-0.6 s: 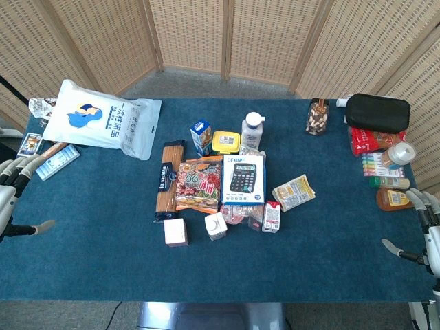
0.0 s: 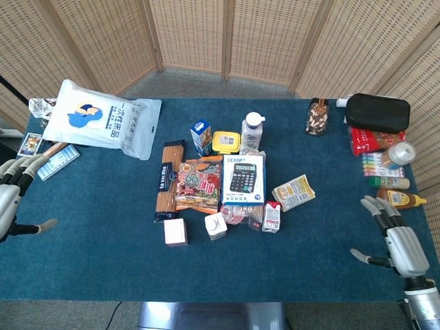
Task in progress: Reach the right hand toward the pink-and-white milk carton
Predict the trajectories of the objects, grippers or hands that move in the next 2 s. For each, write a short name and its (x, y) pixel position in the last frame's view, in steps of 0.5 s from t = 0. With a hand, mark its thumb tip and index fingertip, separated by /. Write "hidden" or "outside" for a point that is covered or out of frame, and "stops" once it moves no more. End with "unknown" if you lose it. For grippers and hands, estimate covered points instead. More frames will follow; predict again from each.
left robot hand: (58, 221)/(49, 157) (59, 219)/(51, 157) (52, 214)/(43, 153) (45, 212)/(33, 150) (38, 211)/(24, 149)
right robot hand: (351, 250)/(361, 200) (304, 252)/(301, 202) (278, 243)/(273, 197) (268, 241)/(266, 197) (270, 232)/(273, 196)

